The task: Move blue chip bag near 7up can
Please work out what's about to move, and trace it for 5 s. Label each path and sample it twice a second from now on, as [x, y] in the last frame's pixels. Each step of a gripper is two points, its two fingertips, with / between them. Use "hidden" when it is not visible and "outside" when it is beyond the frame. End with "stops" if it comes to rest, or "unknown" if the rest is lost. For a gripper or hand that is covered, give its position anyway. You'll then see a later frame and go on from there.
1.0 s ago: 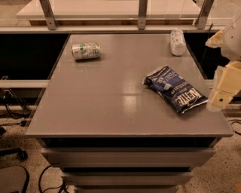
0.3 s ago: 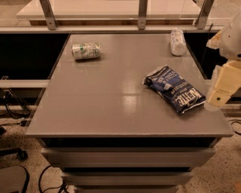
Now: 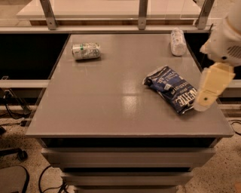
blue chip bag: [175, 90] [175, 90] [175, 90] [174, 88] [173, 87] [172, 86] [171, 85] [172, 73] [171, 68] [158, 63] [149, 61]
robot gripper with yellow fingers: [199, 108]/[201, 51] [177, 107]/[189, 59] [162, 108]/[178, 65] [159, 104]/[176, 70] [160, 101]/[173, 75] [162, 98]/[171, 80] [163, 95]/[168, 85] [166, 76]/[171, 70] [165, 69]/[170, 64] [153, 63]/[158, 59] [143, 60]/[148, 56]

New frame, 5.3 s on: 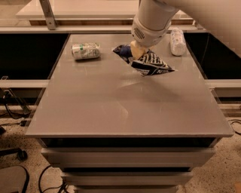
blue chip bag: [142, 60] [140, 59] [133, 54] [127, 51] [125, 50] [125, 48] [120, 44] [119, 44] [117, 43] [114, 47] [112, 48]
robot gripper with yellow fingers: [136, 58]/[141, 55] [133, 56]/[139, 53] [126, 51]/[133, 49] [121, 47]/[127, 46] [119, 47]/[127, 45] [120, 45]/[127, 43] [116, 39]/[123, 38] [115, 39]/[122, 38] [113, 39]/[120, 37] [107, 42]/[121, 39] [99, 44]/[129, 36]

